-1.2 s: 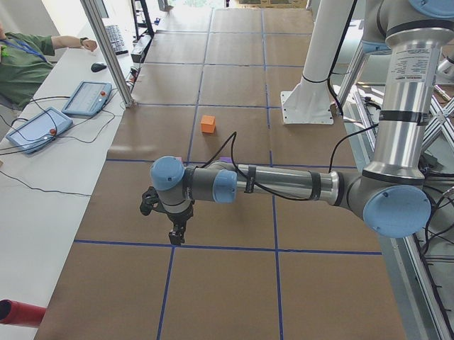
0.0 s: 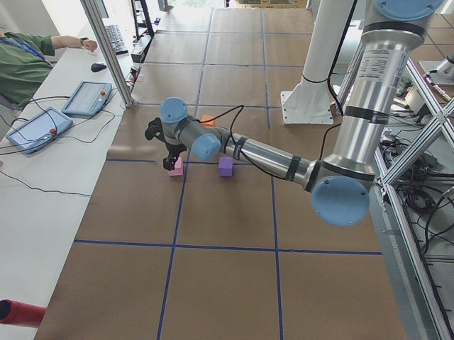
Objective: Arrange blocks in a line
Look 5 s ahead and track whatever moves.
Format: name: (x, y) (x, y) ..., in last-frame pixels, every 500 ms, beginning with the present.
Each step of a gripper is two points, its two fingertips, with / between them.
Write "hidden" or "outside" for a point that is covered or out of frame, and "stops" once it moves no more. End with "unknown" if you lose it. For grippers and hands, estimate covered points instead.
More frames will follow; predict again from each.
orange block: (208, 124) (208, 124) (208, 124) (208, 124) (204, 125) (198, 129) (197, 147) (196, 161) (197, 163) stops
black robot gripper: (168, 170)/(172, 166) (184, 145)/(187, 141) (199, 124)/(201, 119) (205, 128)/(206, 122) (205, 132)/(206, 125) (200, 136)/(201, 129) (198, 154)/(199, 148) (195, 169)/(196, 163) (185, 175)/(187, 170) (175, 182)/(178, 177) (169, 207)/(174, 203)

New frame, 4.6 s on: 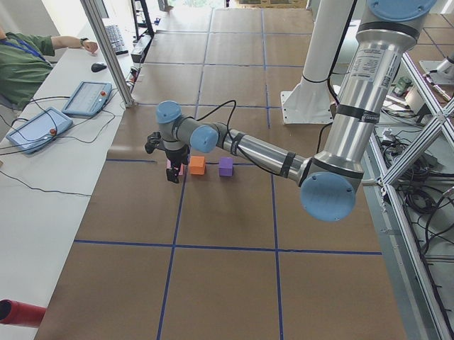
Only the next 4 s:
black robot gripper: (173, 183)/(177, 178) (168, 213)/(173, 209) (164, 244)/(169, 240) (165, 248)/(170, 245) (166, 248)/(172, 245) stops

